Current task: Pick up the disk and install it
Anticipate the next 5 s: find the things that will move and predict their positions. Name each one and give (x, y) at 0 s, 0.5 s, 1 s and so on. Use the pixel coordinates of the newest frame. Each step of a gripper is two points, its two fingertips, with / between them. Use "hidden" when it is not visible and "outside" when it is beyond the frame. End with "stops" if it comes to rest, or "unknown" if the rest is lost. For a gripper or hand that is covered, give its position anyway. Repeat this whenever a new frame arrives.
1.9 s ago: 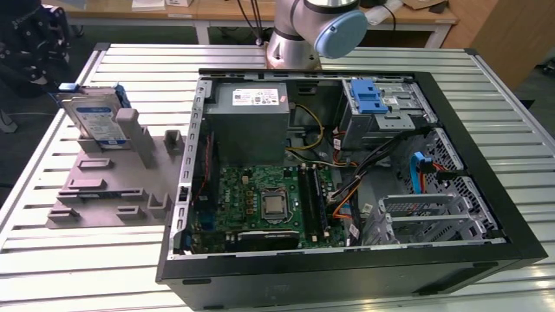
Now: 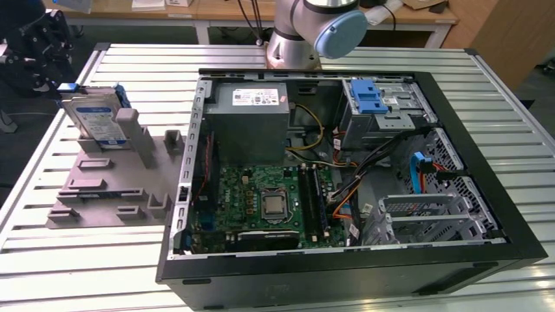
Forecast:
black robot gripper: (57, 101)/(76, 86) (58, 101)/(77, 86) (59, 102)/(78, 87) (60, 103)/(80, 87) (62, 104)/(80, 88) (62, 104)/(81, 88) (63, 105)/(81, 88) (64, 106)/(82, 89) (65, 107)/(82, 90) stops

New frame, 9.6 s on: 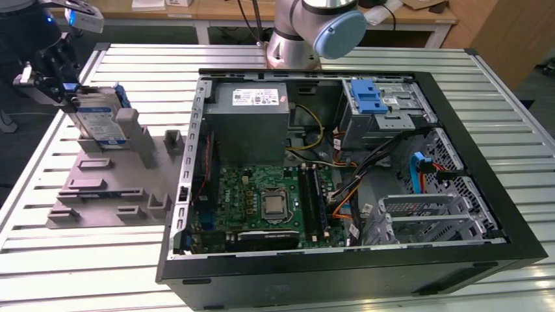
hard disk in blue caddy: (98, 116) (98, 116) (98, 116) (98, 116) (98, 116) (97, 114) (96, 112) (95, 109) (94, 106) stops
black robot gripper: (73, 113)/(82, 100) (74, 111)/(80, 102) (75, 111)/(79, 103) (75, 111)/(79, 103) (74, 111)/(79, 103) (73, 109)/(77, 101) (71, 106)/(76, 98) (70, 103)/(74, 96) (67, 100)/(72, 92) (64, 95)/(69, 88) (63, 94)/(68, 87)

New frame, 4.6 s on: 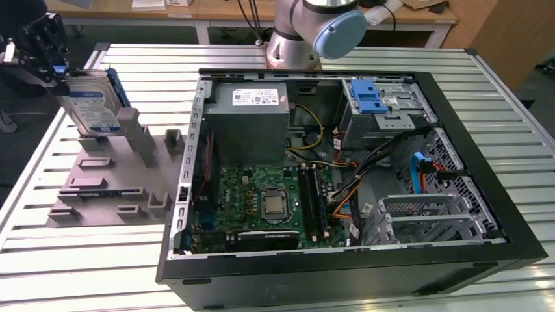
black robot gripper: (63, 94)/(68, 87) (63, 94)/(68, 87) (63, 93)/(68, 86) (61, 92)/(67, 84) (60, 90)/(65, 82) (60, 89)/(65, 81) (59, 89)/(65, 81) (59, 88)/(64, 80) (58, 87)/(63, 79) stops

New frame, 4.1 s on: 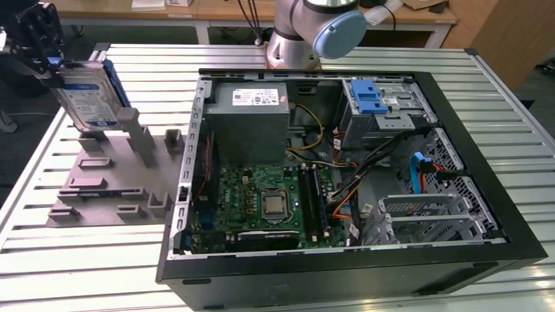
hard disk in blue caddy: (89, 95) (88, 94) (88, 92) (87, 91) (86, 89) (85, 87) (84, 84) (82, 81) (81, 78) (79, 74) (78, 72)
black robot gripper: (58, 87)/(63, 79) (57, 85)/(62, 77) (56, 83)/(61, 75) (54, 81)/(59, 74) (53, 80)/(58, 72) (51, 77)/(56, 70) (49, 74)/(54, 66) (46, 69)/(51, 62) (43, 66)/(49, 59) (41, 63)/(46, 55) (39, 60)/(44, 52)

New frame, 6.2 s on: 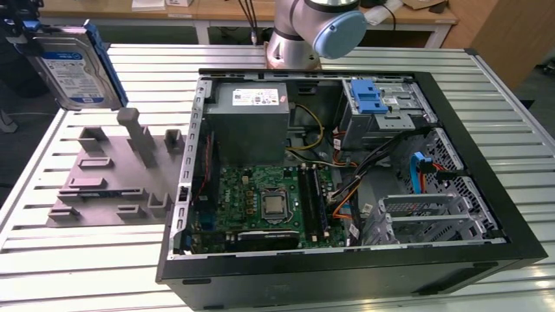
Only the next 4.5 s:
hard disk in blue caddy: (76, 68) (75, 67) (74, 65) (73, 64) (72, 62) (71, 60) (71, 59) (70, 57) stops
black robot gripper: (36, 56)/(42, 49) (35, 54)/(40, 46) (33, 52)/(39, 45) (32, 51)/(37, 43) (31, 49)/(36, 41) (29, 47)/(34, 40) (28, 46)/(33, 38) (27, 44)/(32, 36) (25, 42)/(31, 34) (24, 40)/(29, 32)

